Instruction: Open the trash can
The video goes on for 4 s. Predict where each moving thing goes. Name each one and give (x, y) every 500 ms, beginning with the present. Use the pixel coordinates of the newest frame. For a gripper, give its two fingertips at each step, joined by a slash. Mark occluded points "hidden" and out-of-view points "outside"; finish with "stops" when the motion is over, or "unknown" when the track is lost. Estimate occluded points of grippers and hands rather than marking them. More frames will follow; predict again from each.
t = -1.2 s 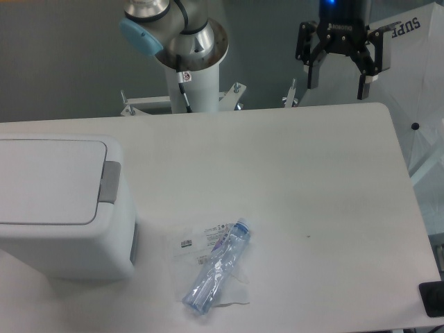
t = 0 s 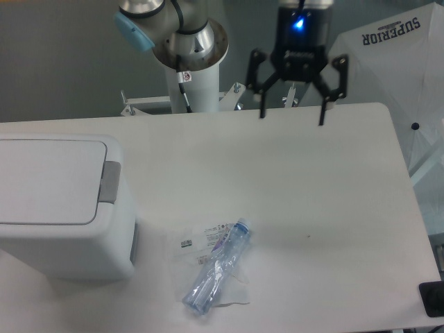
gripper: (323, 120)/(269, 115) (262, 151)/(207, 144) (195, 171)/(142, 159) (166, 184)/(114, 170) (161, 195)/(108, 181) (162, 200)/(110, 186) stops

